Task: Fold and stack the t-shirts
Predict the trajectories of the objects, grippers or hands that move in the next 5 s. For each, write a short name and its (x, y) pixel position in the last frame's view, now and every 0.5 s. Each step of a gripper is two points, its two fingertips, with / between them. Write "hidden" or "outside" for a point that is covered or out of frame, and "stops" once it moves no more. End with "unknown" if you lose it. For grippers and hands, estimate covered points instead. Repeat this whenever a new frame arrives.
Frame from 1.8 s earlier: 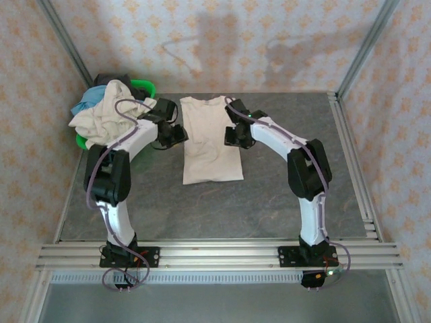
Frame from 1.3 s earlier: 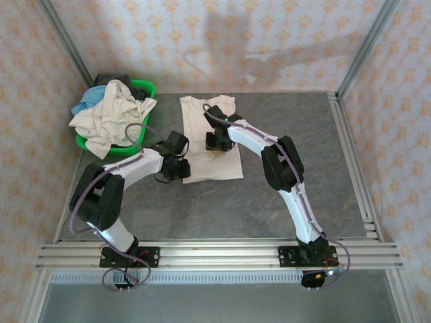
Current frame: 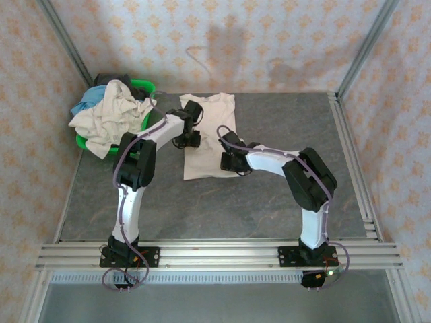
cream t-shirt: (211, 137) (214, 143) (217, 144) (220, 146) (222, 148) (222, 149) (224, 149) (224, 150) (224, 151) (222, 150) (219, 151)
robot's left gripper: (187, 144)/(194, 145) (182, 145)/(191, 146) (197, 147)/(207, 154) (198, 152)/(201, 155) (195, 153)/(201, 158) (205, 157)/(211, 164) (208, 153)/(208, 153) (191, 143)/(200, 149) (178, 143)/(197, 147) (194, 180)/(200, 180) (190, 185)/(192, 184)
robot's right gripper: (226, 165)/(233, 166) (230, 171)/(237, 172) (232, 172)/(239, 173) (238, 173)/(245, 174) (241, 175)/(248, 176) (242, 175)/(249, 176) (244, 177)/(251, 178) (245, 178)/(251, 179) (248, 170)/(255, 171) (249, 174)/(256, 176) (247, 185)/(252, 187)

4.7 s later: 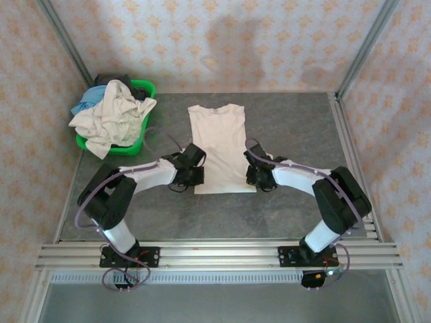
cream t-shirt: (221, 150) (218, 152) (216, 155) (212, 151) (208, 145) (207, 142) (204, 138) (206, 137) (207, 142) (209, 148) (210, 154)
robot's left gripper: (197, 179)/(197, 179) (183, 187)/(194, 184) (186, 197)/(197, 195) (195, 195)/(195, 195) (183, 168)/(183, 168) (175, 139)/(175, 139) (174, 119)/(174, 119) (169, 116)/(181, 111) (183, 123)/(189, 120) (185, 118)/(195, 113) (176, 117)/(191, 114)
robot's right gripper: (252, 179)/(258, 180) (244, 184)/(251, 186) (243, 195)/(253, 198) (246, 194)/(246, 194) (241, 155)/(241, 155) (235, 131)/(235, 131) (231, 118)/(231, 118) (233, 115)/(241, 117) (220, 117)/(224, 118) (233, 140)/(234, 141) (225, 141)/(233, 142)

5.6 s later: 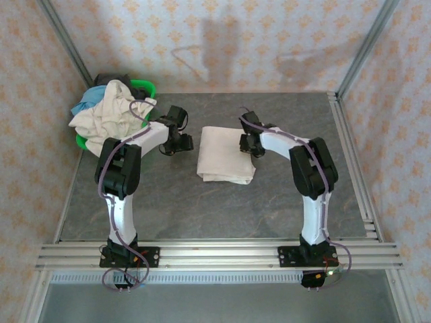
cream t-shirt: (227, 155) (227, 155) (228, 155) (229, 154) (248, 149) (269, 142) (275, 139) (285, 136) (295, 132) (302, 129) (304, 126)
robot's left gripper: (175, 150)/(188, 148) (189, 147)/(201, 146) (197, 171)/(200, 170) (186, 166)/(200, 163) (150, 161)/(173, 153) (142, 163)/(166, 156) (138, 165)/(163, 158) (136, 164)/(161, 157) stops
robot's right gripper: (245, 148)/(251, 149) (230, 149)/(239, 150) (241, 156)/(246, 158) (234, 155)/(245, 157) (250, 150)/(265, 150) (252, 141)/(271, 141) (272, 133)/(289, 134) (289, 126)/(307, 130) (296, 143)/(311, 162) (307, 138)/(313, 153) (313, 129)/(321, 144)

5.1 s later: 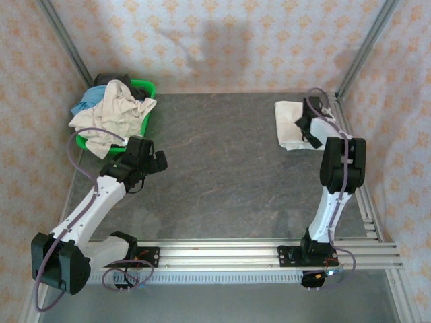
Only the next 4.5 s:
cream t-shirt: (304, 126) (311, 124) (314, 122) (312, 122) (312, 120) (312, 116) stops
robot's left gripper: (134, 166)/(159, 159) (134, 166)/(159, 159) (134, 165)/(159, 159) (134, 165)/(159, 159) (134, 165)/(159, 158) (133, 165)/(158, 158) (119, 154)/(145, 148) (126, 156)/(149, 152) (131, 151)/(154, 148) (132, 152)/(156, 151)
robot's right gripper: (305, 126)/(318, 141) (285, 122)/(303, 127) (294, 117)/(311, 119) (302, 115)/(321, 126) (310, 122)/(318, 138) (315, 114)/(322, 132) (292, 128)/(312, 140) (293, 139)/(317, 146) (292, 149)/(315, 155) (292, 148)/(315, 154)

